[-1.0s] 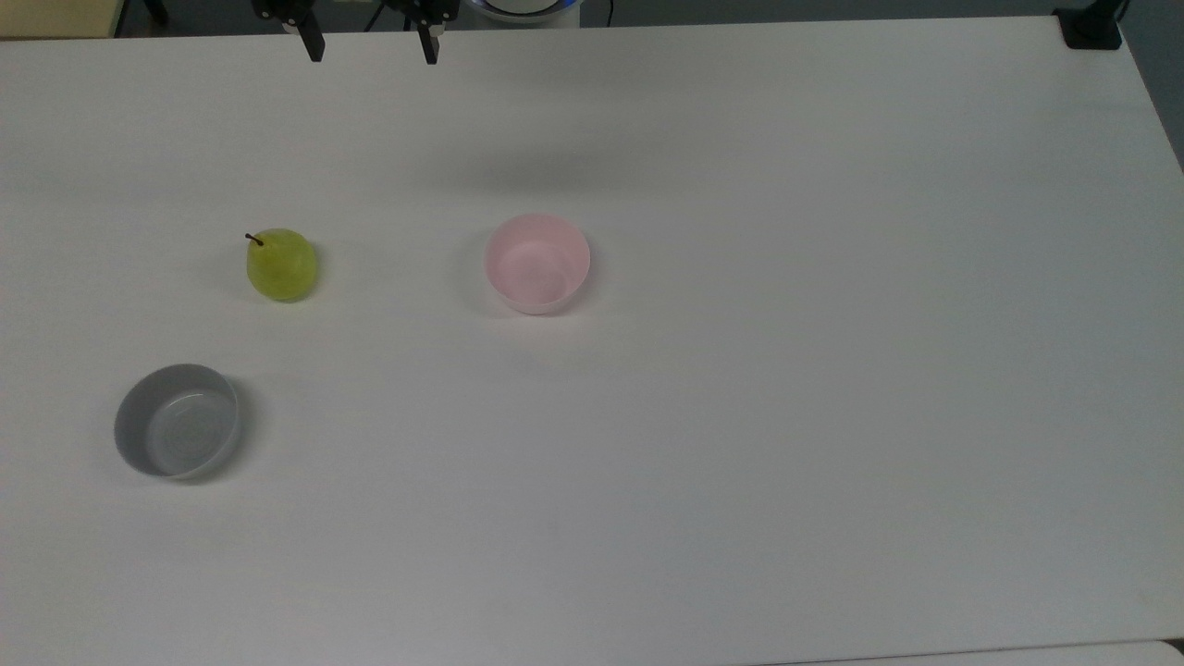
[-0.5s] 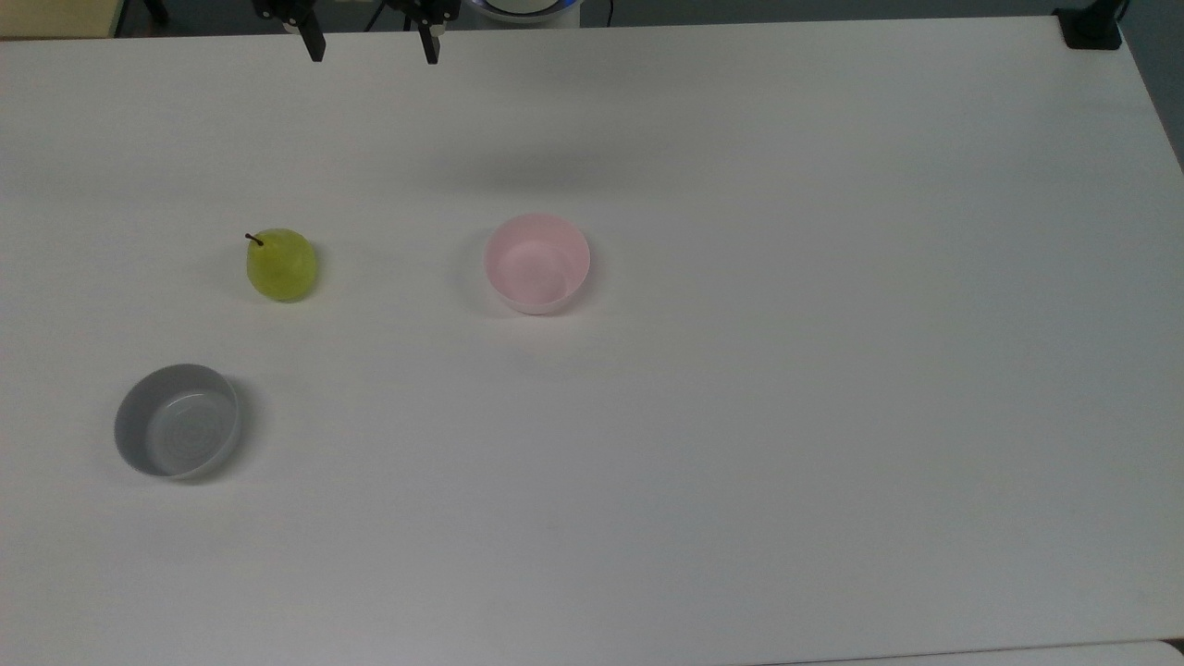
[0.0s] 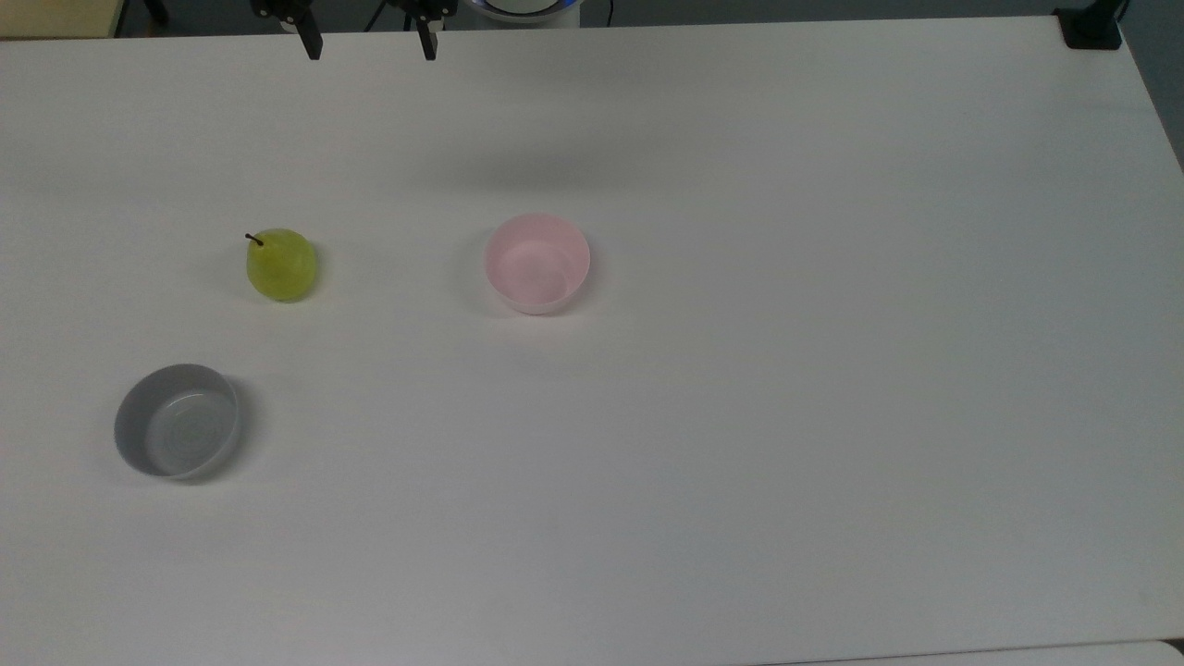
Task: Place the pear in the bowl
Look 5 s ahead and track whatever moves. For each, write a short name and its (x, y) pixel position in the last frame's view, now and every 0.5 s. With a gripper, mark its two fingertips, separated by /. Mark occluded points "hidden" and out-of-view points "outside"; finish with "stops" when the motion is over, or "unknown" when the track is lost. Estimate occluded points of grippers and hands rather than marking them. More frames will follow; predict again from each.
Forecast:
green pear: (283, 265) (283, 265) (283, 265) (283, 265) (283, 265) (283, 265) (277, 255) (264, 202) (263, 143) (292, 87) (366, 69)
gripper: (317, 50)/(422, 48) (237, 45)/(344, 31) (176, 105)/(276, 99) (203, 188)/(293, 184) (228, 240)/(312, 238) (239, 268)/(319, 266) (251, 274)/(311, 272) (239, 215)/(302, 212) (230, 147)/(299, 143) (239, 80)/(312, 74) (338, 53)/(416, 44)

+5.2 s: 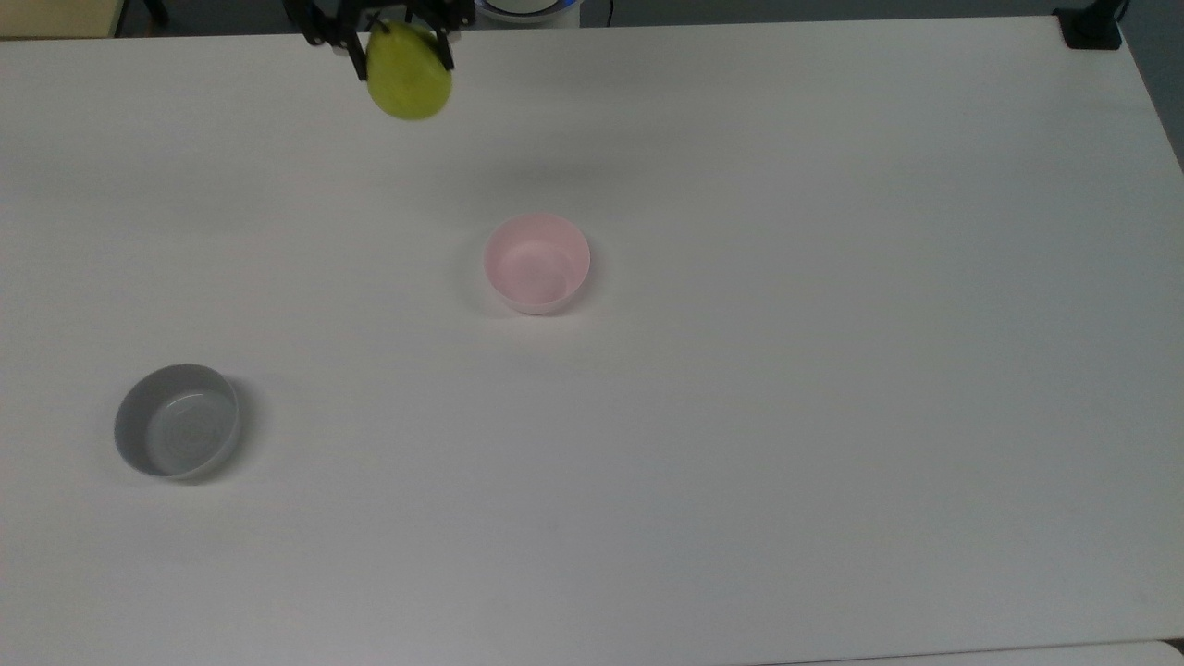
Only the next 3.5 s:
green pear: (409, 72) (477, 167) (521, 235) (535, 258) (545, 263) stops
gripper: (368, 74)/(444, 64) (452, 182)/(518, 171) (502, 258)/(563, 246) (517, 276)/(576, 265) (502, 271)/(585, 260) (425, 184)/(520, 179) (322, 58)/(424, 59) (291, 47)/(397, 47)

